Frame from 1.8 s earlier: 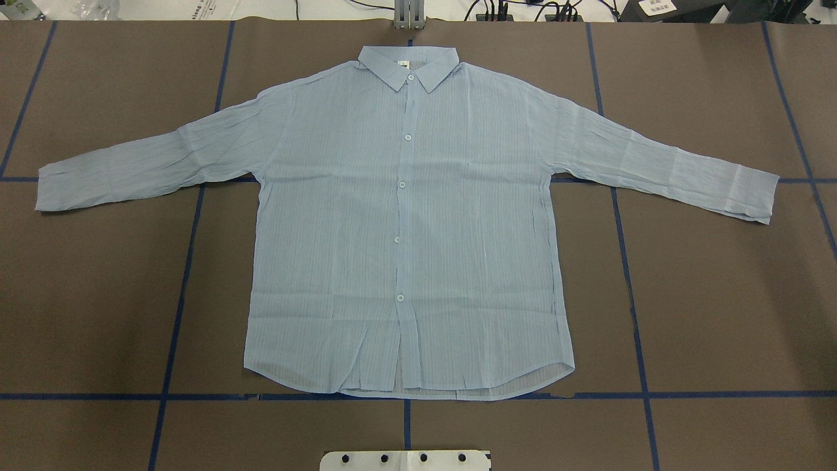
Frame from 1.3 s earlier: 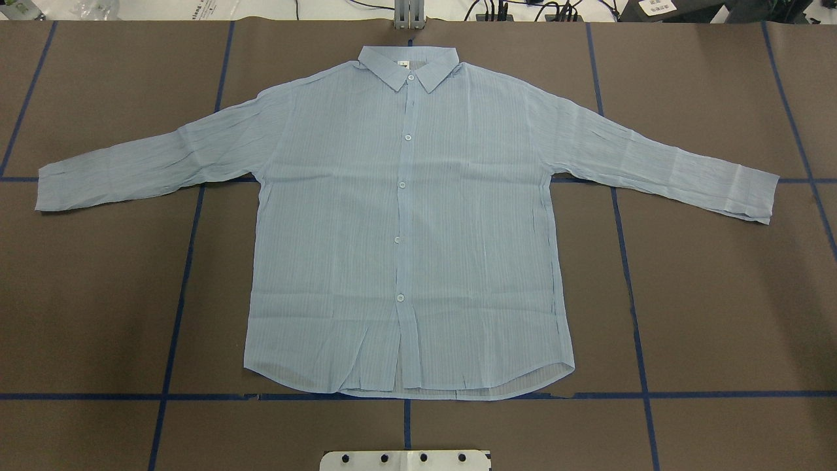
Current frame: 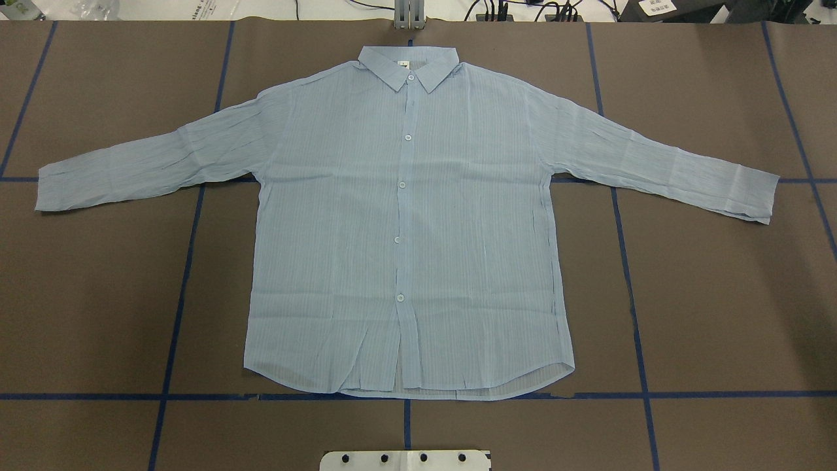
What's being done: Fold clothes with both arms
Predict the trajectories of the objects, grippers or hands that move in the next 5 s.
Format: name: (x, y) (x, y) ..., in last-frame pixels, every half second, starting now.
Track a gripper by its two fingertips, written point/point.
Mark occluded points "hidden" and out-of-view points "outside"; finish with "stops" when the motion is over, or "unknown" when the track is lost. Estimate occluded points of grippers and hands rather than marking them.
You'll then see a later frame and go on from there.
robot's right gripper: outside (814, 194)/outside (768, 198)/(810, 198) (749, 207)/(789, 205) (748, 213)/(785, 212) (751, 215)/(779, 214) (754, 216)/(777, 216) (757, 215)/(773, 214) stops

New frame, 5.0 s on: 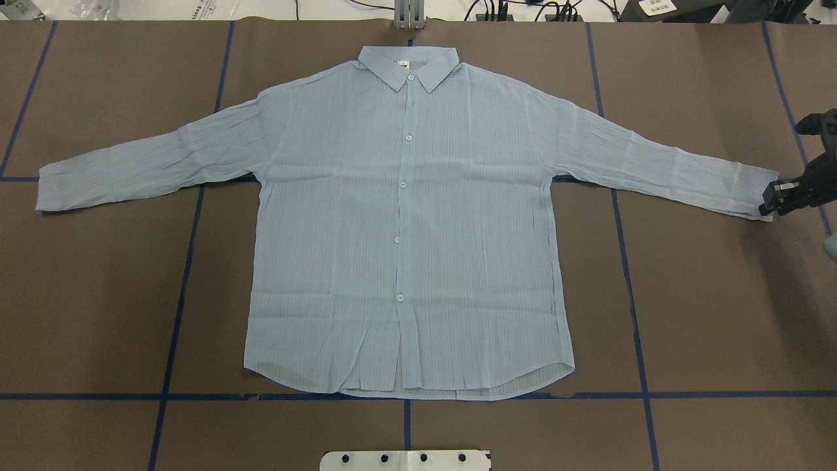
light blue shirt: (408, 218) (408, 218) (408, 218) (408, 218) (408, 218) (408, 218) (408, 218) (402, 218) (394, 219) (384, 222) (383, 223)
robot's right gripper: (761, 212)/(778, 212) (762, 213)/(779, 213) (762, 214)/(779, 214) (762, 214)/(780, 214) (765, 215)/(777, 215) (771, 213)/(773, 213) (772, 187)/(772, 187) (738, 135)/(738, 135) (603, 76)/(603, 76) (440, 62)/(441, 62) (379, 108)/(380, 108)

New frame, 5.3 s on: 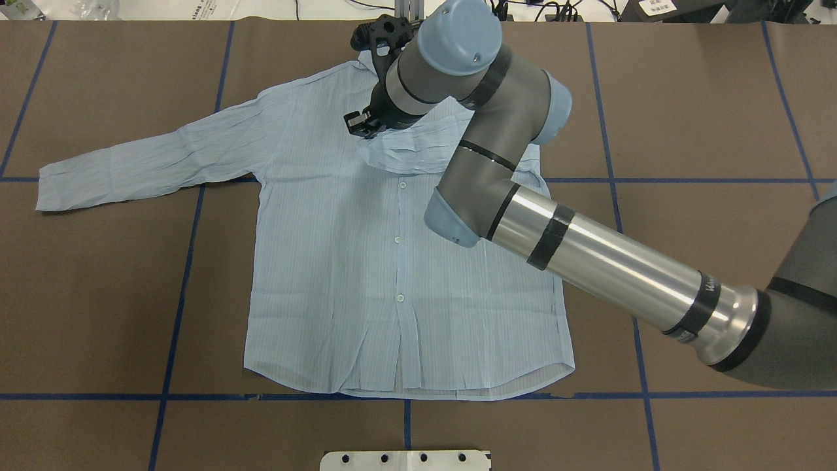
robot's left gripper: outside outside outside outside outside/(35, 173) (4, 193)/(43, 186) (24, 203)/(54, 199) (27, 205)/(54, 201) stops
robot's right gripper: (365, 133)/(366, 133) (318, 165)/(334, 159) (303, 171)/(348, 158) (343, 153)/(394, 143) (444, 138)/(495, 134) (473, 143)/(525, 140) stops

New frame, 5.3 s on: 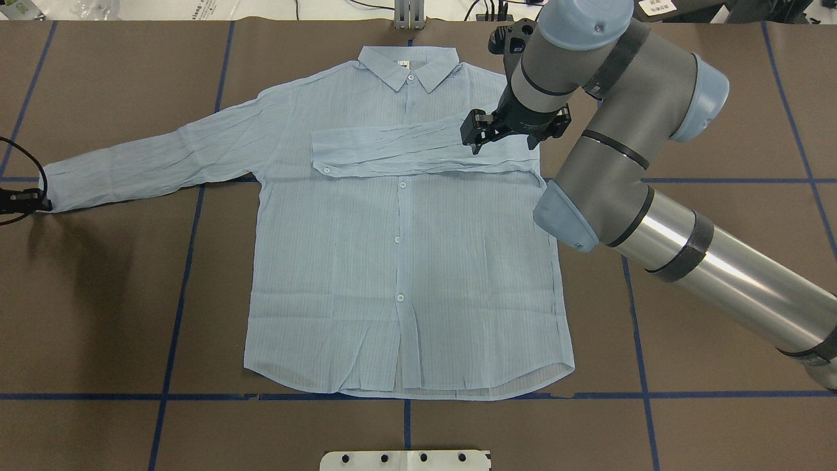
light blue shirt: (383, 224) (381, 224) (381, 224) (384, 224) (388, 225) (392, 225) (397, 227) (403, 229) stops
robot's left gripper: (32, 208)/(49, 206) (36, 208)/(47, 207) (44, 203)/(45, 203) (52, 185)/(52, 185) (83, 138)/(84, 138) (169, 73)/(170, 73) (312, 67)/(313, 66) (411, 71)/(412, 70) (429, 120)/(430, 119) (464, 189)/(477, 183) (455, 199)/(501, 188)
robot's right gripper: (475, 150)/(526, 146) (476, 150)/(527, 145) (477, 149)/(528, 145) (488, 151)/(539, 148) (536, 159)/(587, 158) (599, 166)/(650, 163) (669, 160)/(720, 153) (689, 155)/(740, 149) stops

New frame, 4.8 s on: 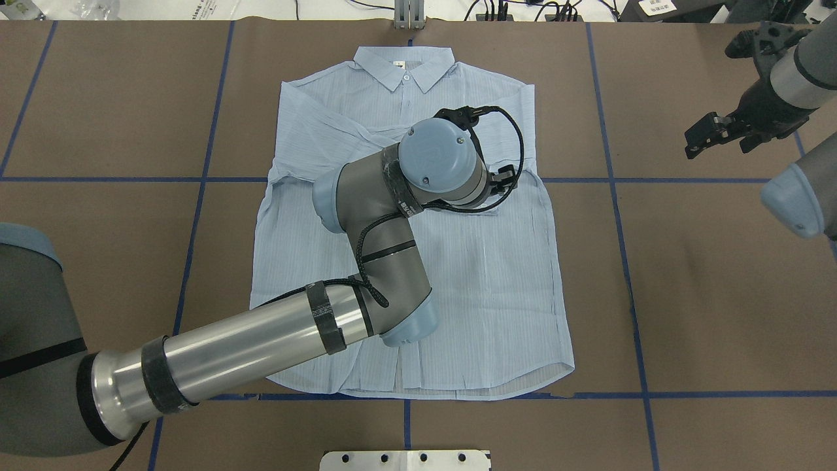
robot's left gripper: (460, 201)/(497, 190) (434, 193)/(482, 181) (334, 196)/(385, 191) (240, 209)/(293, 211) (212, 218)/(266, 221) stops
robot's right gripper: (689, 155)/(739, 149) (679, 151)/(730, 146) (634, 178)/(684, 177) (576, 256)/(624, 260) (553, 323)/(602, 324) (555, 342)/(602, 342) (548, 350)/(589, 349) (549, 354)/(584, 353) (552, 356)/(580, 356) stops

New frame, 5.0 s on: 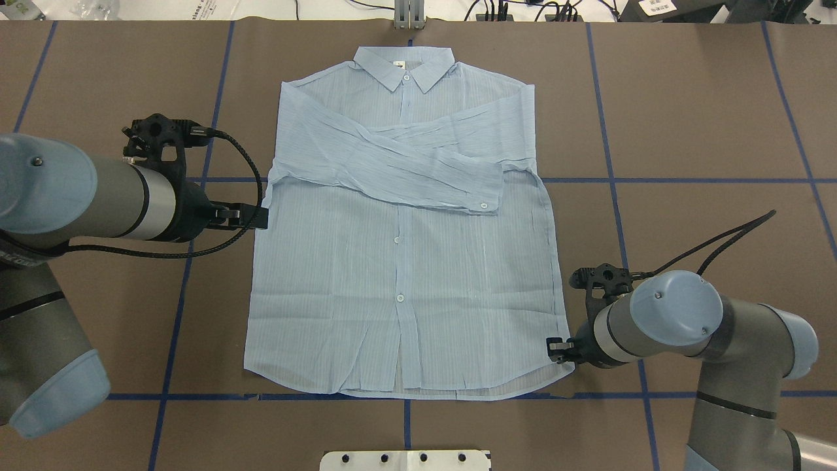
robot's left gripper: (209, 219)/(263, 221) (209, 218)/(263, 221) (209, 218)/(263, 221) (199, 225)/(253, 227) (187, 253)/(238, 247) (214, 322)/(261, 312) (230, 339)/(272, 329) (242, 340)/(280, 332) (243, 345)/(279, 338) (243, 346)/(274, 339) (244, 351)/(273, 345)
robot's right gripper: (557, 358)/(576, 358) (559, 359)/(576, 359) (567, 358)/(567, 358) (564, 356)/(564, 356) (561, 350)/(561, 350) (562, 345)/(562, 345) (563, 342)/(563, 342) (564, 338)/(564, 338) stops

